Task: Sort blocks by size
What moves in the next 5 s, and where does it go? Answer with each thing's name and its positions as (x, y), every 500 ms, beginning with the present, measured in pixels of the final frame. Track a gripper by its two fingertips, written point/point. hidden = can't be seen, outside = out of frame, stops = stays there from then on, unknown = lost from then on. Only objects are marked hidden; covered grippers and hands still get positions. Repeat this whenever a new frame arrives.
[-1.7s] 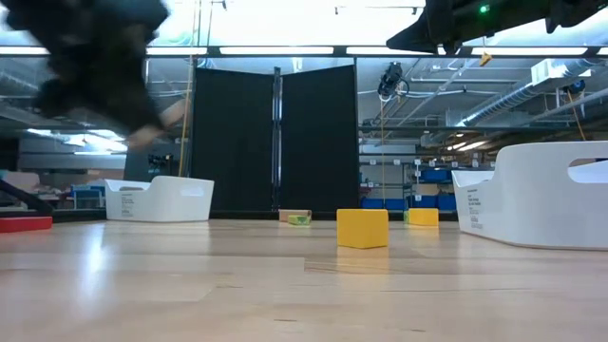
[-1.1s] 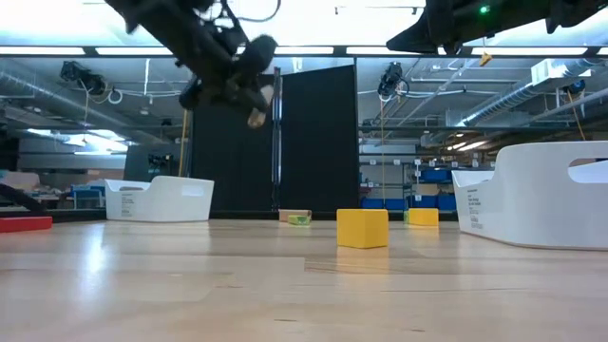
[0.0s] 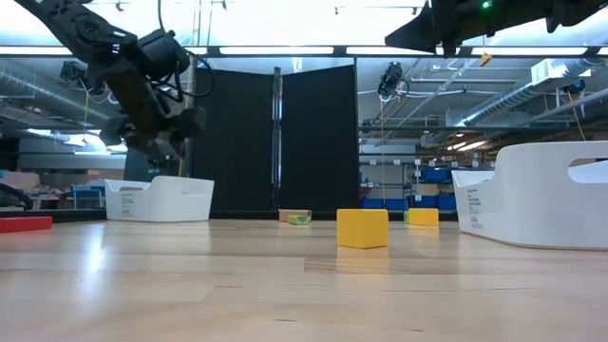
yellow cube: (362, 228) (362, 228) (362, 228) (359, 215) (352, 183) (346, 151) (443, 113) hidden hidden hidden hidden
robot's left gripper: (165, 159)/(185, 157) (212, 118)/(231, 105) (226, 90)/(238, 72) (224, 82)/(235, 61) (224, 76)/(233, 54) (226, 52)/(231, 23) (213, 40)/outside (169, 123)/(171, 78) (59, 157)/(82, 112) outside outside
robot's right gripper: (385, 42)/(387, 44) (361, 71)/(359, 78) (378, 133)/(353, 143) (389, 209)/(350, 206) (381, 242)/(349, 235) (352, 211)/(334, 204) (454, 114)/(440, 114) (532, 160)/(506, 156) (417, 77)/(412, 81) (358, 22)/(360, 31) (350, 35)/(351, 43)

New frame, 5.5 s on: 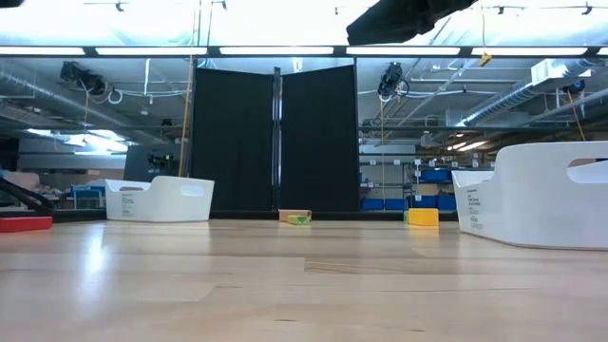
flat pink block: hidden hidden hidden hidden (217, 92) (215, 105) (189, 154) hidden hidden hidden hidden
robot's left gripper: outside outside outside outside (176, 123)/(179, 125) (218, 102)/(225, 104) (178, 158)/(184, 160) (175, 165)/(194, 167) (211, 108)/(225, 100) (230, 30)/(238, 10) (228, 24)/(236, 5)
robot's right gripper: (350, 35)/(350, 43) (349, 32)/(350, 41) (349, 33)/(350, 41) (351, 38)/(351, 45) (352, 24)/(352, 31) (377, 3)/(376, 10) (418, 27)/(409, 34) (419, 26)/(411, 35) (382, 43)/(389, 53) (317, 137)/(335, 143) (288, 194)/(309, 195)

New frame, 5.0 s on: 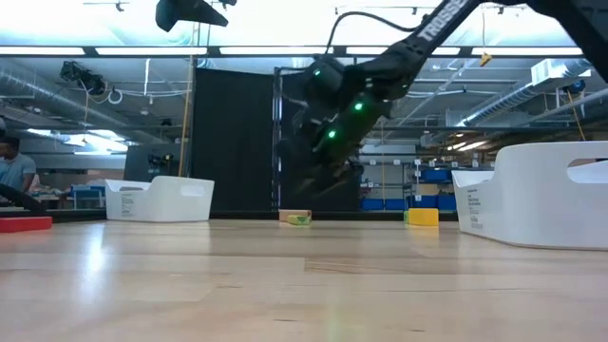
flat lime green block: (299, 219) (299, 219) (299, 219) (277, 192) (224, 122) (205, 137) (185, 152) hidden hidden hidden hidden
robot's left gripper: (228, 24)/(236, 5) (226, 24)/(234, 5) (226, 24)/(234, 5) (227, 23)/(235, 3) (237, 6)/outside outside outside outside (234, 12)/outside (123, 134)/(142, 140) (92, 177)/(110, 191)
robot's right gripper: (288, 194)/(309, 195) (291, 222)/(313, 222) (300, 227)/(310, 227) (285, 204)/(293, 205) (225, 122)/(233, 127) (182, 120)/(190, 126) (178, 142)/(188, 148) (175, 131)/(194, 142) (227, 106)/(236, 112) (338, 57)/(344, 67) (375, 37)/(378, 48)

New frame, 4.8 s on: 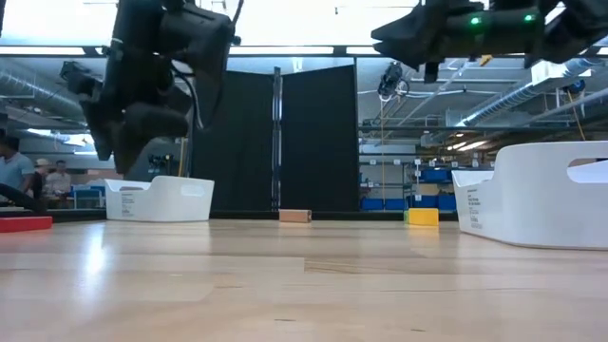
flat red block: (23, 224) (23, 224) (23, 224) (23, 224) (23, 224) (25, 224) (30, 224) (80, 212) (186, 141) (166, 146) hidden
robot's left gripper: (105, 160)/(122, 173) (48, 192)/(74, 203) (15, 197)/(50, 205) (12, 204)/(48, 215) outside/(33, 229) (1, 227)/(34, 238) (12, 231)/(34, 239) (78, 211)/(95, 215) (181, 141)/(194, 142) (162, 143)/(176, 147) (179, 127)/(203, 132)
robot's right gripper: (371, 36)/(374, 48) (373, 40)/(376, 50) (373, 41)/(376, 50) (373, 41)/(376, 50) (373, 40)/(376, 50) (373, 40)/(376, 49) (373, 40)/(376, 49) (373, 40)/(376, 49) (373, 40)/(376, 49) (373, 40)/(376, 49) (370, 49)/(373, 59)

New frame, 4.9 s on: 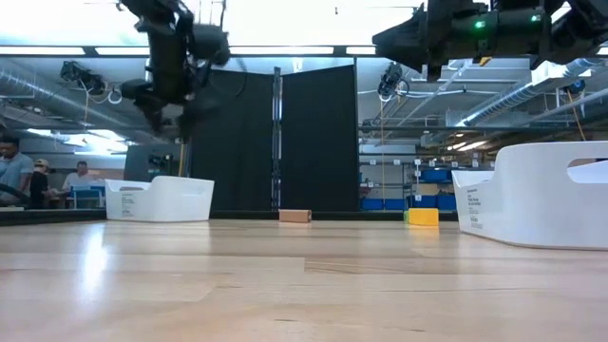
long yellow block: (423, 217) (423, 217) (423, 217) (423, 217) (423, 217) (423, 217) (423, 217) (399, 207) (337, 185) (271, 167) (205, 148)
robot's left gripper: (161, 135)/(185, 144) (232, 81)/(254, 74) (252, 53)/(274, 35) (229, 18)/outside (213, 15)/outside (217, 17)/(226, 7) (215, 15)/(225, 5) (215, 15)/(225, 4) (218, 5)/outside outside outside
robot's right gripper: (373, 40)/(376, 50) (355, 97)/(361, 102) (352, 151)/(359, 153) (327, 166)/(333, 167) (400, 162)/(411, 164) (410, 195)/(437, 194) (414, 220)/(437, 216) (418, 222)/(429, 221) (301, 148)/(310, 156) (209, 108)/(218, 116) (183, 133)/(192, 141)

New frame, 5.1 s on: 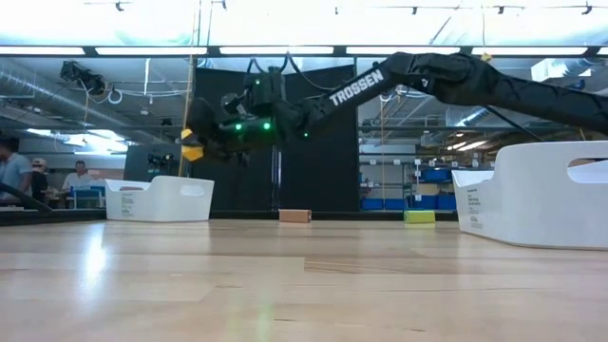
long yellow block: (192, 144) (190, 161) (187, 177) (186, 183) stops
robot's left gripper: outside outside outside (211, 5)/outside (167, 72)/(144, 54) outside outside outside outside outside (164, 146)/(158, 155)
robot's right gripper: (183, 137)/(192, 146) (176, 126)/(190, 144) (192, 90)/(192, 91) (310, 67)/(310, 68) (387, 40)/(387, 41) (389, 44)/(389, 45) stops

